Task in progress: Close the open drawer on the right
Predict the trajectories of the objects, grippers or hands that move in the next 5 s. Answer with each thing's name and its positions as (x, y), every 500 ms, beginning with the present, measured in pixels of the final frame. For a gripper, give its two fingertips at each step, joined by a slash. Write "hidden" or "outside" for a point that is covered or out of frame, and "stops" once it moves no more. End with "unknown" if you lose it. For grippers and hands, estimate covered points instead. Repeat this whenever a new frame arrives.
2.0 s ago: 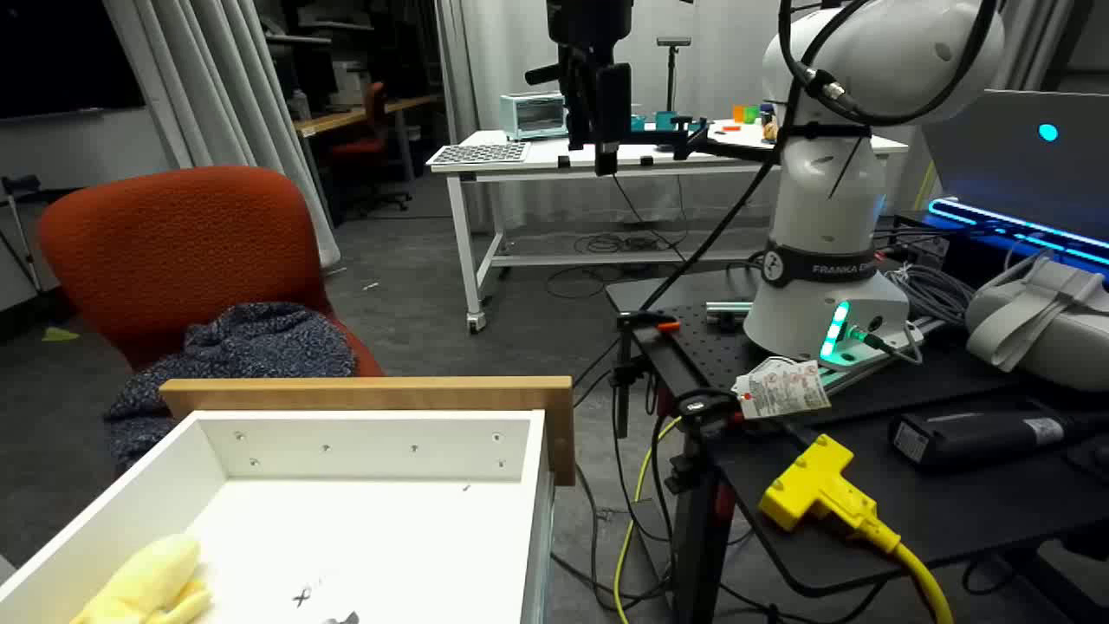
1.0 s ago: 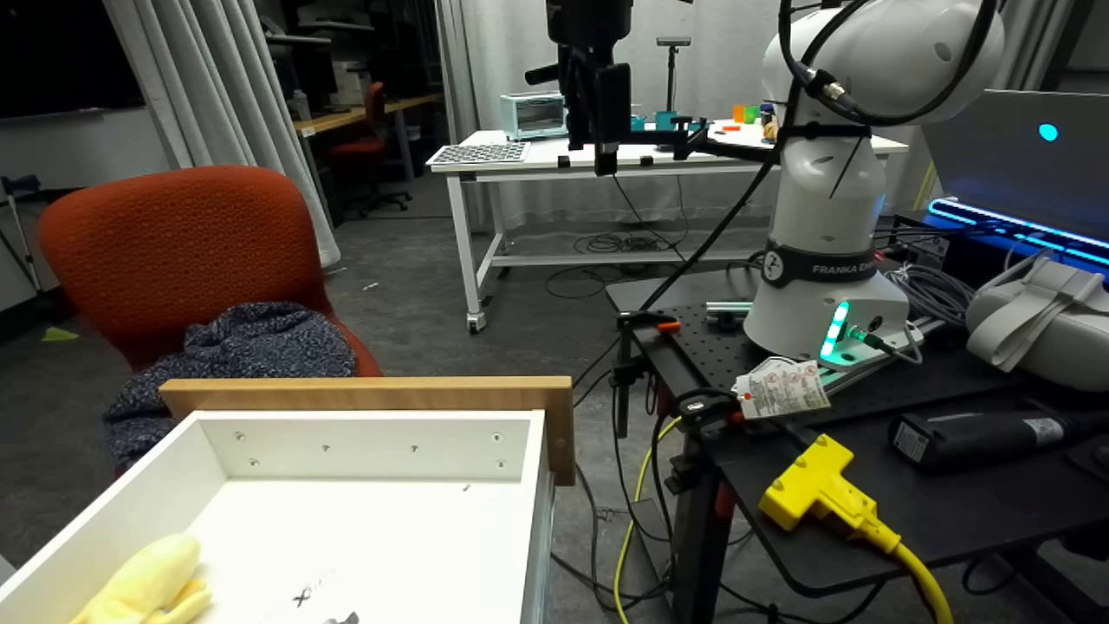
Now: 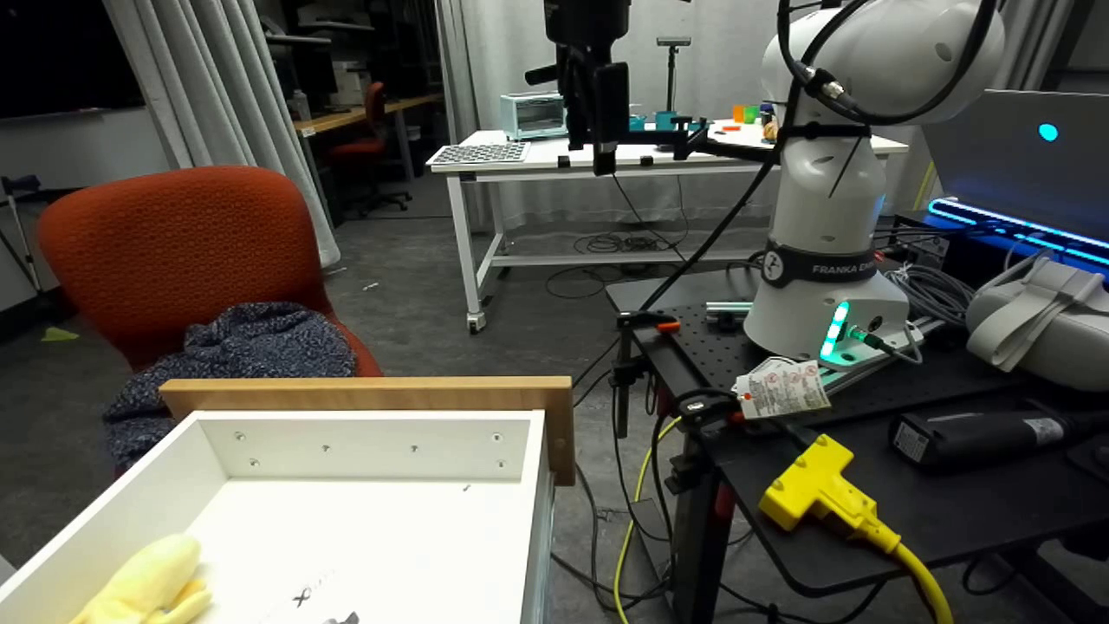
gripper: (577, 138)/(601, 169) (577, 138)/(601, 169) (567, 138)/(590, 170) (498, 160)/(510, 193) (462, 180)/(466, 214) (448, 193)/(447, 231) (403, 232)/(389, 274) (375, 266)/(357, 310) (359, 308)/(336, 351) (348, 336)/(322, 381) (344, 354)/(321, 396)

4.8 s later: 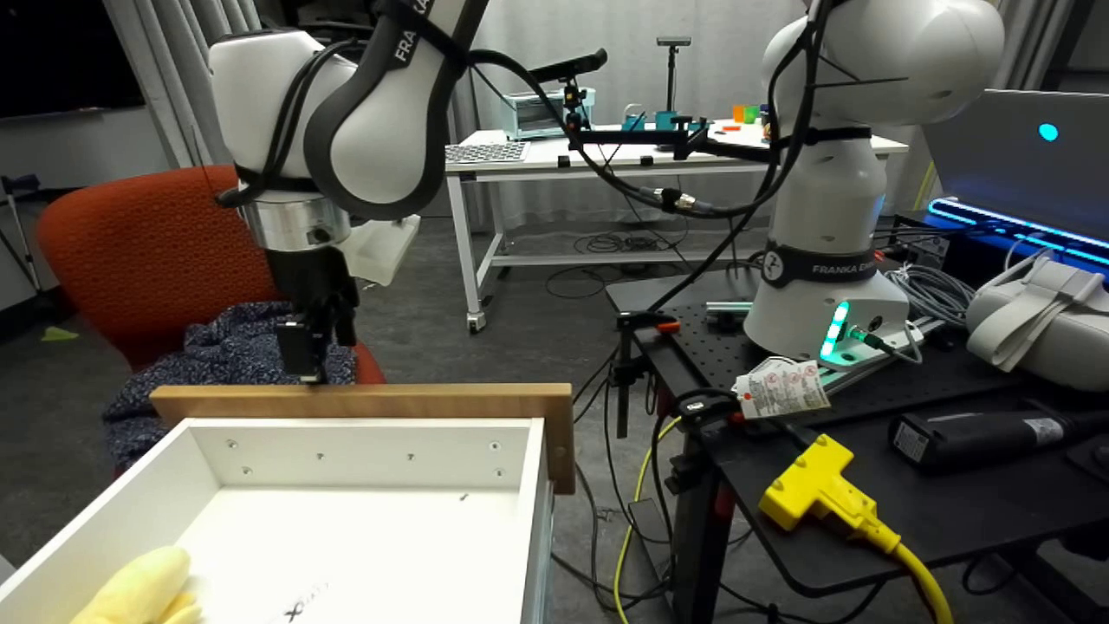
white drawer with wooden front: (322, 515) (318, 521) (312, 530) (297, 550) (286, 565) (286, 565) (286, 565) (286, 565) (285, 567) (279, 578) (274, 598)
yellow plush toy: (139, 600) (131, 607) (114, 619) hidden hidden hidden hidden hidden hidden hidden hidden
gripper: (345, 346)/(321, 390) (330, 375)/(313, 404) (303, 413)/(302, 414) (273, 444)/(273, 445) (240, 484)/(239, 485) (206, 461)/(206, 462) (204, 457)/(204, 458) (218, 456)/(218, 456) (247, 482)/(246, 482) (230, 502)/(230, 503) (180, 563)/(180, 564)

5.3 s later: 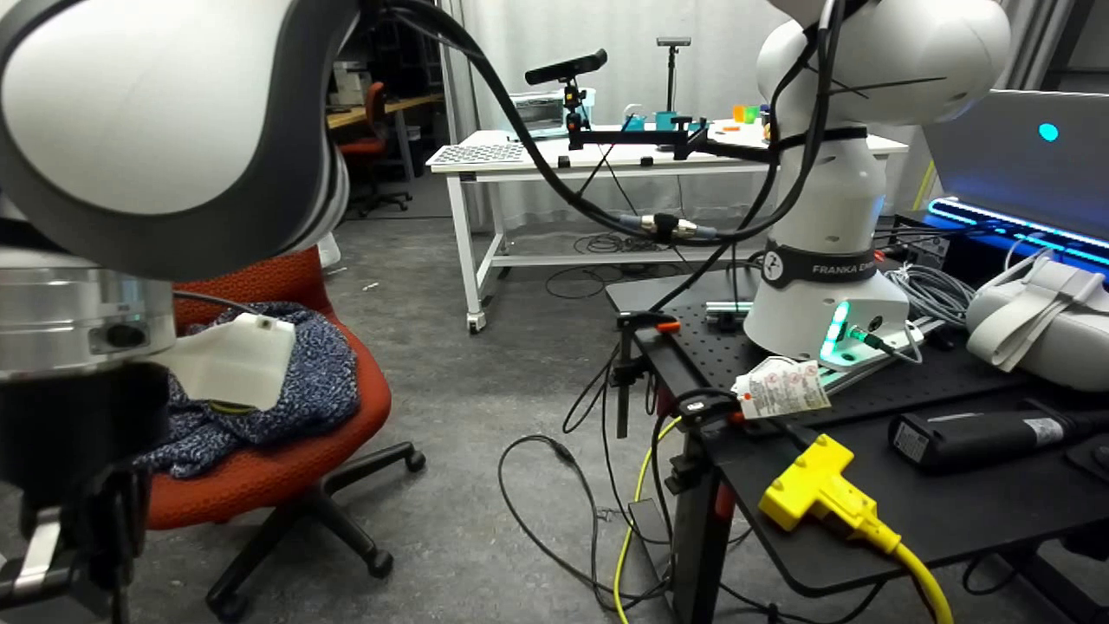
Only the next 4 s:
gripper: outside outside outside (54, 586)/(53, 587) (29, 481)/(28, 482) (12, 327)/(3, 355) (9, 183)/outside (30, 169)/(26, 189) (31, 170)/(27, 191)

